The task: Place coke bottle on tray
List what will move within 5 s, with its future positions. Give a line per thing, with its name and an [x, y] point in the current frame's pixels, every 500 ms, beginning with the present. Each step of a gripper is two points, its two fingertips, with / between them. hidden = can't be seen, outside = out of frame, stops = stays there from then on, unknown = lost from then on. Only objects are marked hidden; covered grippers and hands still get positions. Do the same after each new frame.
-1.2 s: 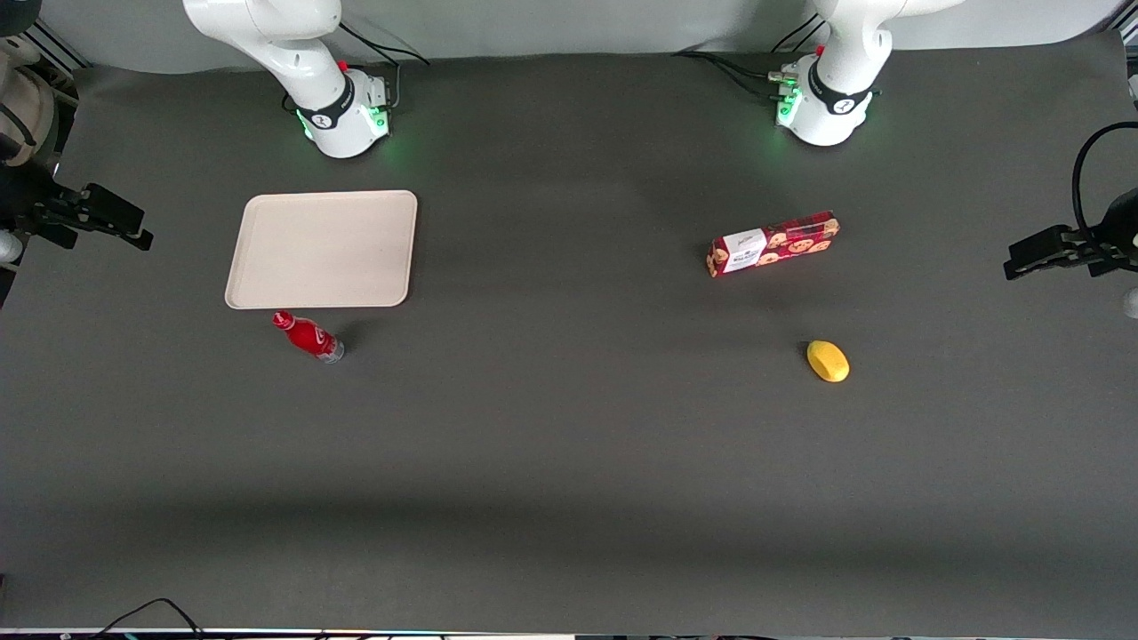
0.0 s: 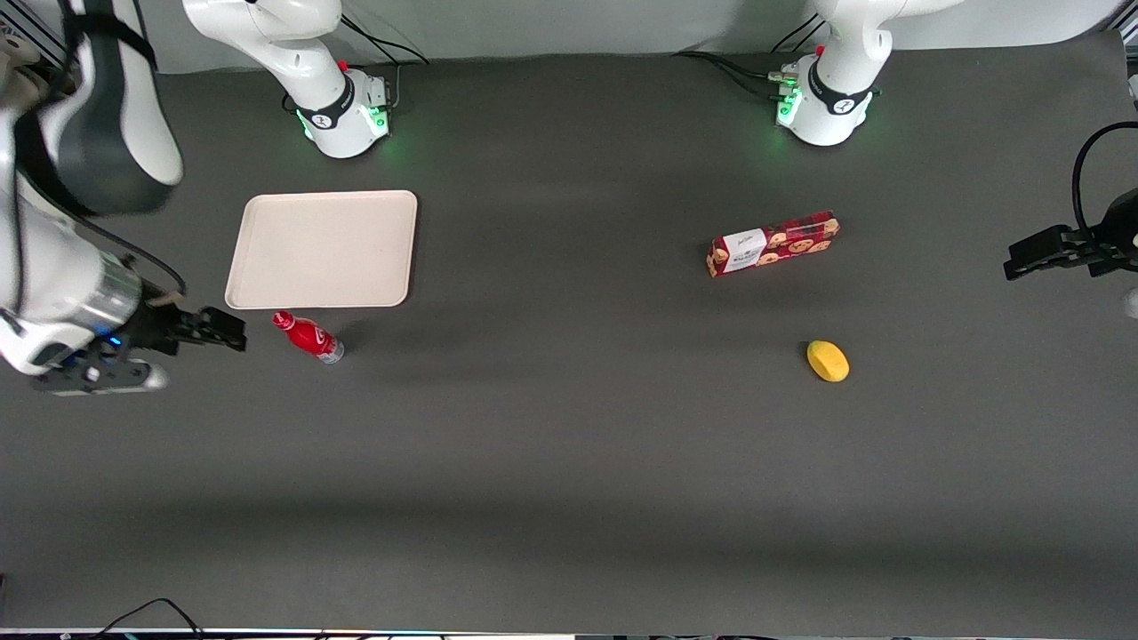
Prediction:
red coke bottle: [311, 338] [311, 338] [311, 338] [311, 338] [311, 338] [298, 324] [257, 272] [215, 225] [221, 227] [229, 236] [235, 243]
gripper: [179, 348]/[242, 344] [249, 347]/[301, 344] [262, 326]/[312, 323] [262, 324]/[312, 321] [279, 325]/[304, 324] [279, 320]/[297, 319] [224, 251]/[244, 250] [171, 199]/[189, 196] [190, 209]/[207, 206] [198, 223]/[213, 221] [203, 229]/[218, 227]

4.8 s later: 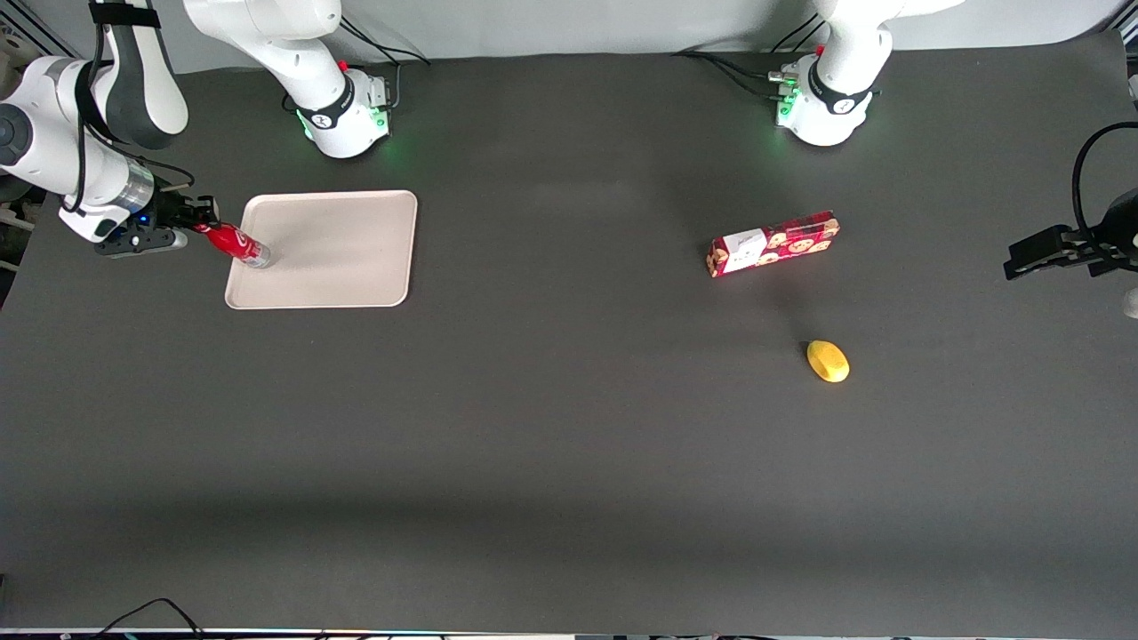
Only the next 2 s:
gripper: [202, 228]/[218, 226] [192, 232]/[222, 228] [161, 235]/[209, 230] [84, 234]/[147, 225] [92, 263]/[159, 257]

